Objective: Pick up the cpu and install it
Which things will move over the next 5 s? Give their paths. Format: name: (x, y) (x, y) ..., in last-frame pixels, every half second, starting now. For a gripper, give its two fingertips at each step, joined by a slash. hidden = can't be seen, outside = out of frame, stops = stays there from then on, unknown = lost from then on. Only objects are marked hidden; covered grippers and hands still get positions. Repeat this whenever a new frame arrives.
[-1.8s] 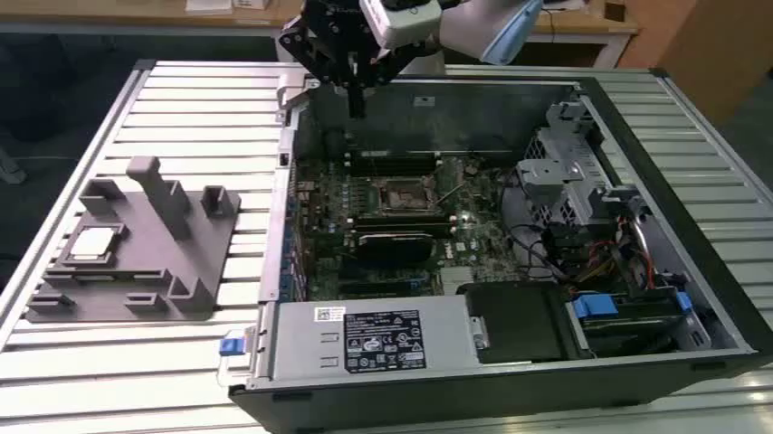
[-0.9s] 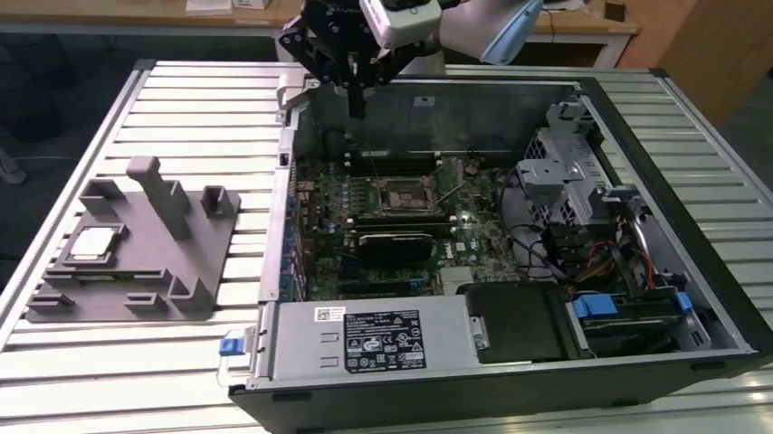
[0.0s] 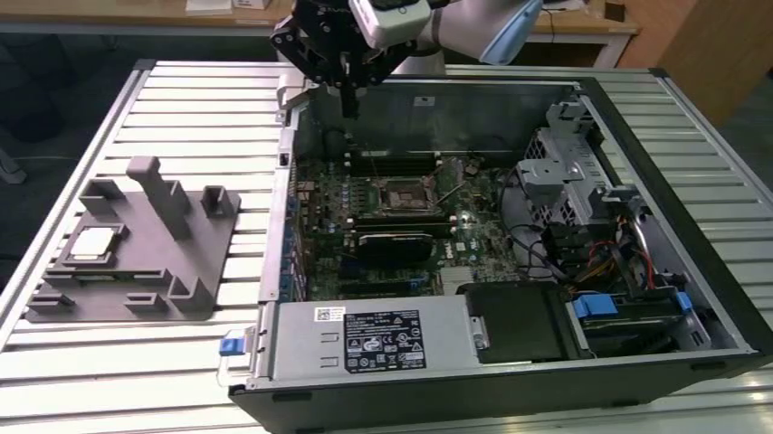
gripper: (350, 113)/(349, 113) (342, 113)/(341, 113) (331, 113)/(330, 113) (320, 113)/(320, 113) (310, 113)/(309, 113) (301, 113)/(300, 113) (294, 113)/(294, 113) (289, 113)/(288, 113) (282, 113)/(282, 113) (276, 113)/(275, 113) (269, 113)/(268, 113)

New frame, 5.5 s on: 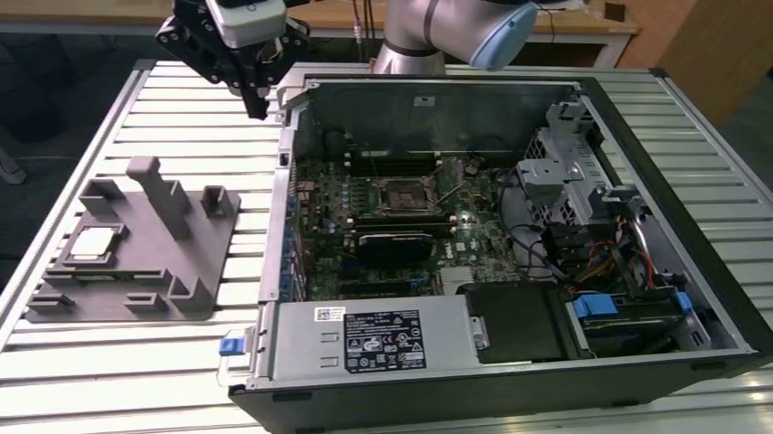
gripper: (261, 113)/(260, 113) (254, 113)/(253, 113) (247, 113)/(246, 113) (240, 113)/(239, 113) (232, 113)/(231, 113) (223, 113)/(222, 113) (214, 114)/(214, 114) (206, 114)/(205, 114) (196, 115)/(196, 115) (187, 117)/(186, 117) (179, 118)/(178, 118)

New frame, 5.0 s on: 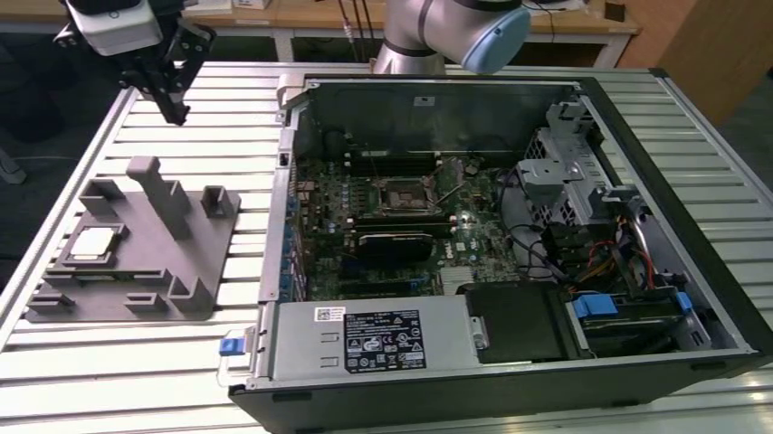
gripper: (179, 118)/(178, 118) (173, 119)/(172, 119) (165, 120)/(164, 120) (157, 121)/(157, 121) (149, 122)/(149, 122) (142, 122)/(141, 122) (135, 123)/(135, 123) (129, 124)/(128, 124) (119, 125)/(119, 125) (107, 128)/(107, 128) (101, 133)/(101, 133)

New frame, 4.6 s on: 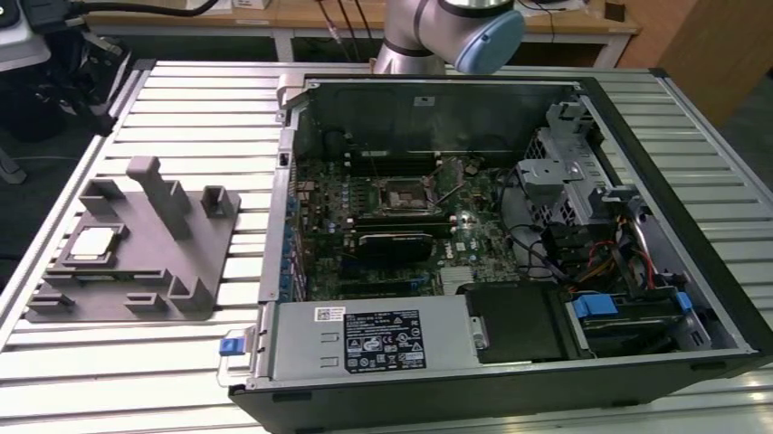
gripper: (106, 129)/(105, 129) (100, 134)/(100, 134) (97, 140)/(97, 140) (99, 146)/(98, 146) (100, 150)/(100, 150) (100, 151)/(100, 151) (101, 152)/(100, 152) (100, 153)/(100, 153) (100, 155)/(100, 155) (100, 159)/(99, 159) (98, 164)/(98, 164)

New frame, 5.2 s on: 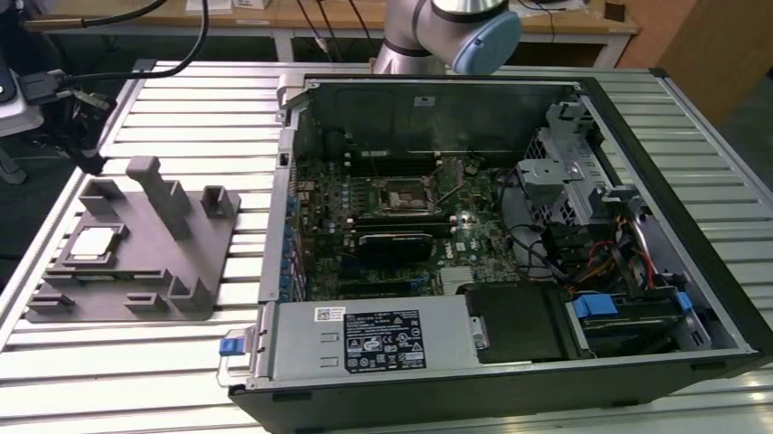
gripper: (98, 166)/(97, 166) (95, 173)/(95, 173) (94, 179)/(93, 179) (93, 179)/(93, 179) (93, 179)/(93, 179) (93, 179)/(92, 179) (94, 180)/(93, 180) (95, 184)/(94, 184) (93, 190)/(92, 190) (89, 194)/(88, 194) (83, 198)/(83, 198)

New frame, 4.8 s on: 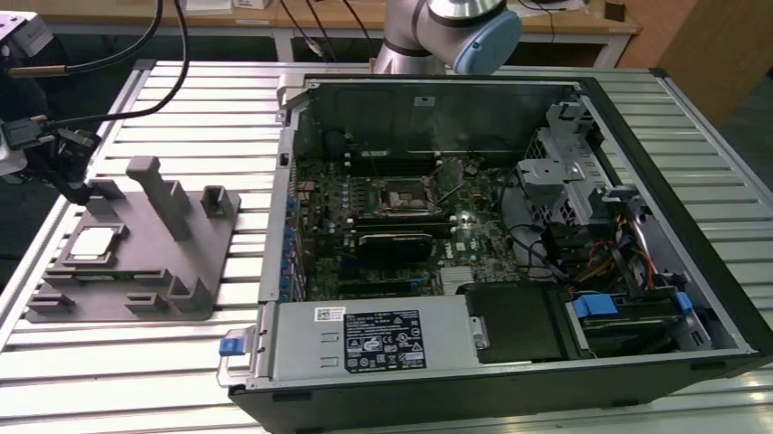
gripper: (85, 196)/(85, 196) (82, 201)/(82, 201) (80, 206)/(80, 206) (80, 211)/(79, 210) (79, 215)/(79, 215) (80, 220)/(80, 220) (81, 223)/(80, 223) (81, 227)/(81, 227) (82, 231)/(81, 231) (84, 234)/(84, 234) (87, 237)/(86, 237)

